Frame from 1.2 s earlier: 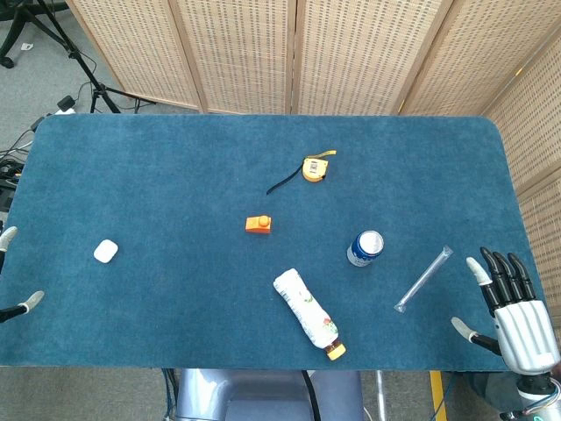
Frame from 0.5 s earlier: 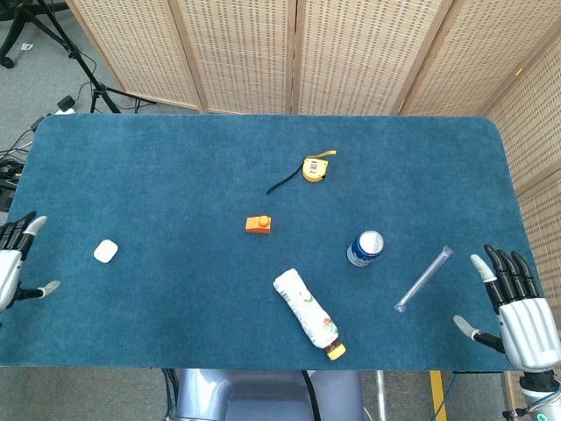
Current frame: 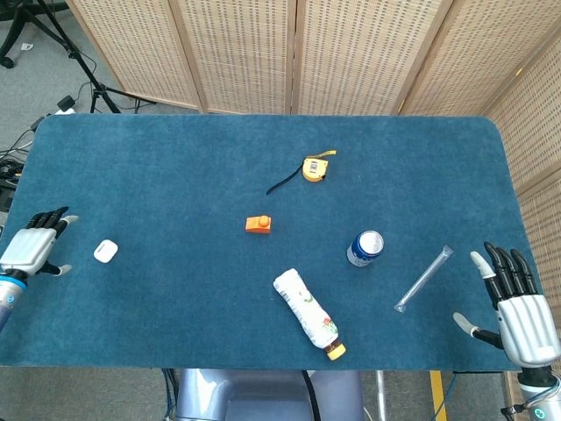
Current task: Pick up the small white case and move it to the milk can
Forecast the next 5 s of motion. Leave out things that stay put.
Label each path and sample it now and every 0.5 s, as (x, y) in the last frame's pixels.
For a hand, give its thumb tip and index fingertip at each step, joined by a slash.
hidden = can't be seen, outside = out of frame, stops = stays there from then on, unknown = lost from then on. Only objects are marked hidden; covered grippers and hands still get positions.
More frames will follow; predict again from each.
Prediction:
small white case: (106, 251) (106, 251) (106, 251) (115, 247) (151, 244) (216, 248) (246, 255) stops
left robot hand: (70, 267)/(77, 218) (89, 262)/(98, 221) (100, 263)/(109, 232) (113, 259)/(121, 234) (148, 257)/(158, 232) (209, 260)/(223, 229) (219, 262)/(232, 210) (148, 254)/(143, 189) (72, 259)/(40, 191) (60, 260)/(22, 191) (56, 257)/(16, 187)
right robot hand: (454, 314)/(472, 253) (455, 313)/(472, 252) (455, 313)/(473, 250) (456, 313)/(475, 250) (457, 313)/(477, 250) (460, 313)/(482, 250) (458, 312)/(479, 248) (417, 316)/(420, 254) (342, 306)/(318, 254) (278, 284)/(254, 241) (247, 274)/(232, 233)

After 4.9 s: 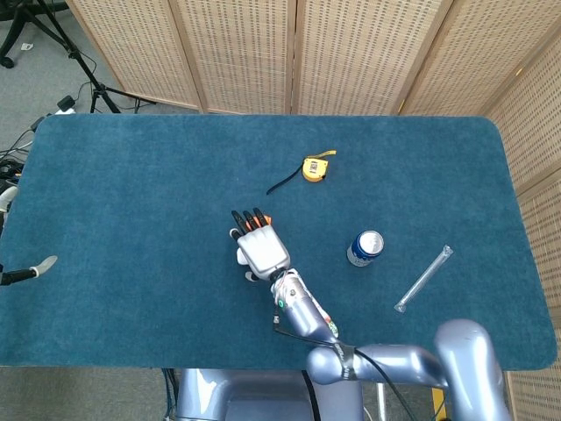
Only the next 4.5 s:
small white case: (248, 255) (248, 255) (248, 257) (244, 260) (242, 243) (285, 197) (339, 184) (352, 198) (352, 213) (352, 214)
left robot hand: (56, 257)/(16, 188) (57, 255)/(17, 186) (59, 258)/(21, 188) (60, 258)/(23, 188) (61, 258)/(25, 189) (68, 261)/(35, 192) (78, 260)/(50, 193) (84, 259)/(60, 193) (89, 258)/(67, 193) (89, 259)/(67, 193)
right robot hand: (247, 275)/(231, 233) (245, 271)/(233, 232) (250, 269)/(240, 237) (247, 271)/(239, 244) (246, 256)/(238, 227) (288, 211)/(283, 180) (342, 197)/(337, 169) (356, 208)/(349, 183) (357, 223)/(348, 199) (361, 226)/(339, 187)

